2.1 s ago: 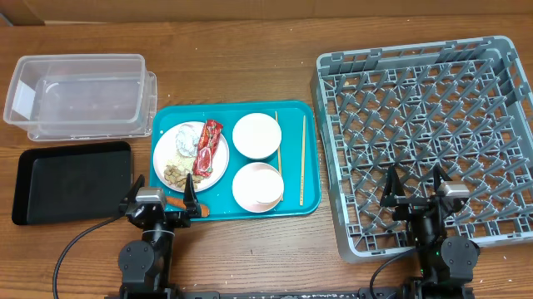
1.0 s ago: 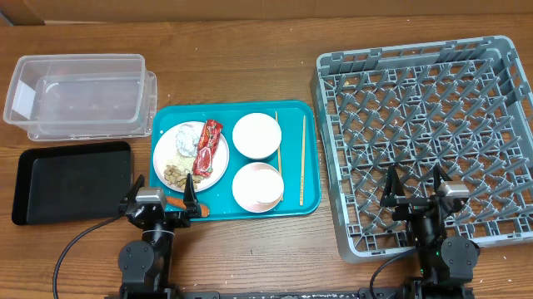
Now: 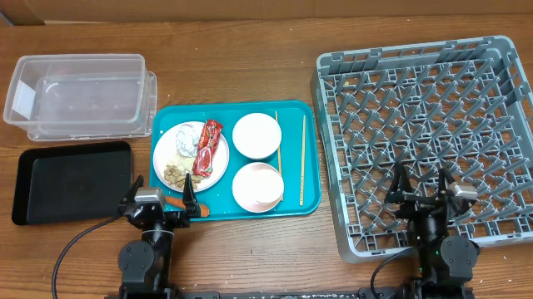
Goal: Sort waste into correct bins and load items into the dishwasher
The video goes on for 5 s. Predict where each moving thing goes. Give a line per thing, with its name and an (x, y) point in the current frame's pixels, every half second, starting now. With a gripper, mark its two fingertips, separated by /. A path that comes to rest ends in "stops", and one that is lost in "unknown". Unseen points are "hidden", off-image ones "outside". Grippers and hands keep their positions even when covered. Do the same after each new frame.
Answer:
red snack wrapper: (207, 148) (207, 148) (207, 148) (207, 148) (207, 148) (201, 140) (159, 122) (94, 101) (102, 111) (95, 112) (95, 112)
crumpled white napkin: (187, 140) (187, 140) (187, 140) hidden hidden hidden hidden (175, 142) (175, 142) hidden hidden
robot's left gripper: (143, 178)/(187, 175) (136, 152)/(183, 151) (143, 126)/(188, 126) (181, 134)/(220, 138) (192, 142)/(221, 147) (205, 146)/(206, 146) (171, 95)/(171, 95) (87, 84)/(95, 80) (112, 94)/(136, 86) (164, 142)/(190, 139) (174, 148)/(176, 148)
robot's right gripper: (400, 164)/(441, 169) (429, 134)/(475, 148) (413, 127)/(459, 141) (411, 129)/(455, 143) (410, 132)/(455, 145) stops

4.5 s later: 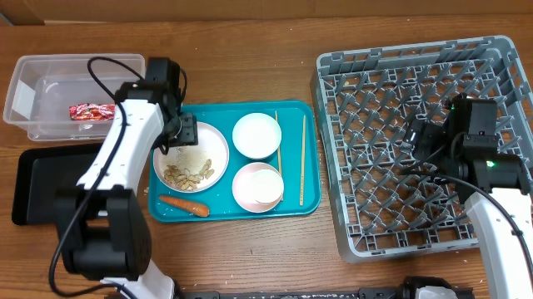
white cup: (265, 185) (265, 185) (265, 185) (265, 185) (265, 185) (265, 185) (265, 185) (265, 185) (287, 161) (308, 137) (325, 123)
robot's left gripper: (164, 142)/(190, 139) (174, 148)/(176, 148) (163, 113)/(163, 113) (97, 89)/(99, 87) (90, 105)/(121, 90) (184, 134)/(220, 132) (231, 177)/(264, 184) (247, 188)/(254, 189) (237, 182)/(237, 182) (281, 122)/(281, 122) (302, 118)/(302, 118)
robot's right gripper: (410, 133)/(455, 147) (410, 135)/(455, 148) (410, 136)/(455, 149) (410, 136)/(455, 149) (410, 136)/(455, 150) (410, 138)/(454, 152) (408, 150)/(453, 163) (405, 150)/(450, 164) (405, 150)/(449, 163) (360, 124)/(391, 120) (349, 143)/(356, 122)

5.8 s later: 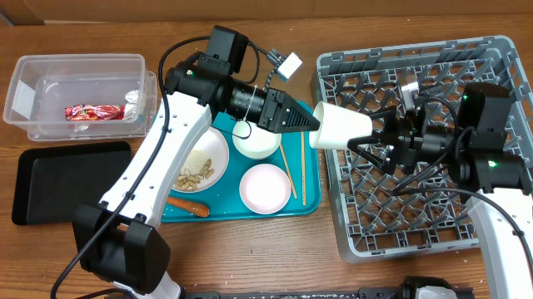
white cup: (341, 126) (340, 125) (338, 116) (386, 108) (498, 166) (491, 175) (483, 183) hidden (481, 187) (481, 187) hidden
white bowl: (257, 135) (257, 135) (257, 135) (257, 135) (257, 135) (257, 135) (257, 135) (257, 135) (257, 135) (257, 133) (335, 46)
robot's left gripper: (319, 124)/(319, 124) (319, 122)/(319, 122) (312, 126)/(321, 126) (214, 109)/(234, 107) (175, 109)/(199, 106) (173, 108)/(197, 105) (170, 109)/(200, 104) (156, 116)/(192, 109) (106, 125)/(144, 107) stops
robot's right gripper: (349, 144)/(350, 124) (349, 143)/(350, 125) (348, 135)/(353, 118) (390, 117)/(413, 119) (505, 160)/(528, 182) (491, 173)/(512, 196) (475, 163)/(503, 198) (376, 96)/(408, 105) (268, 129)/(297, 123) (278, 132)/(282, 132) (355, 43)/(355, 43)

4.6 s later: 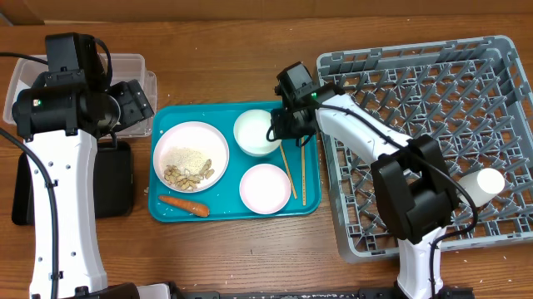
white bowl: (257, 132) (355, 25) hidden (496, 76) hidden hidden hidden (448, 96) stops
robot's right gripper: (281, 130)/(281, 130) (418, 27)/(418, 27) outside (514, 99)/(515, 99) (458, 103)/(480, 108) (405, 65)/(443, 75) (288, 146)/(318, 138) (277, 189)/(292, 181) (291, 181)/(291, 181) (302, 131)/(303, 131) (463, 67)/(463, 67)

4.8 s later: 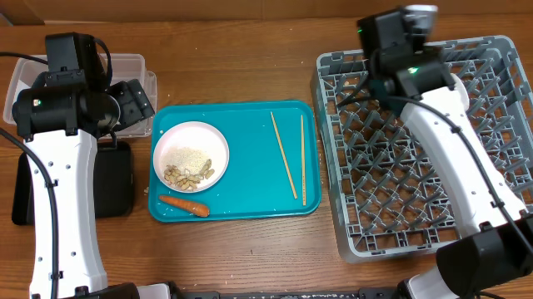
small pink bowl: hidden (441, 86) (416, 91) hidden (354, 107) stops
wooden chopstick: (283, 155) (283, 155) (283, 155) (283, 155) (283, 155) (283, 155) (283, 155) (286, 143) (323, 123) (365, 136) (362, 164)
robot's right gripper: (430, 59)/(430, 59) (447, 97)/(448, 97) (425, 106)/(425, 106) (367, 131)/(389, 130) (340, 89)/(377, 87) (283, 139)/(306, 132) (277, 167)/(295, 161) (289, 165)/(290, 165) (337, 112)/(337, 112) (364, 150)/(364, 150) (363, 171)/(363, 171)

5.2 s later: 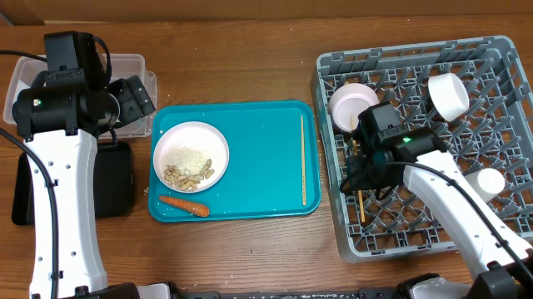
wooden chopstick: (302, 160) (302, 160) (302, 160) (302, 160) (301, 165) (338, 120) (350, 132) (353, 162) (357, 192) (357, 198) (357, 198)
robot's left gripper: (103, 121)/(144, 101) (103, 121)/(144, 101) (104, 123)/(145, 103) (104, 124)/(145, 104) (104, 124)/(145, 104) (104, 123)/(145, 104) (103, 123)/(145, 103) (104, 123)/(145, 103) (171, 113)/(213, 105) (220, 146)/(255, 142) (222, 158)/(252, 155)
robot's right gripper: (360, 180)/(360, 180) (341, 146)/(361, 144) (296, 142)/(316, 137) (295, 171)/(309, 169) (302, 173)/(303, 173) (329, 123)/(330, 123) (354, 172)/(354, 172) (353, 145)/(372, 144) (435, 95)/(467, 109) (429, 100)/(459, 115) (427, 101)/(458, 115)

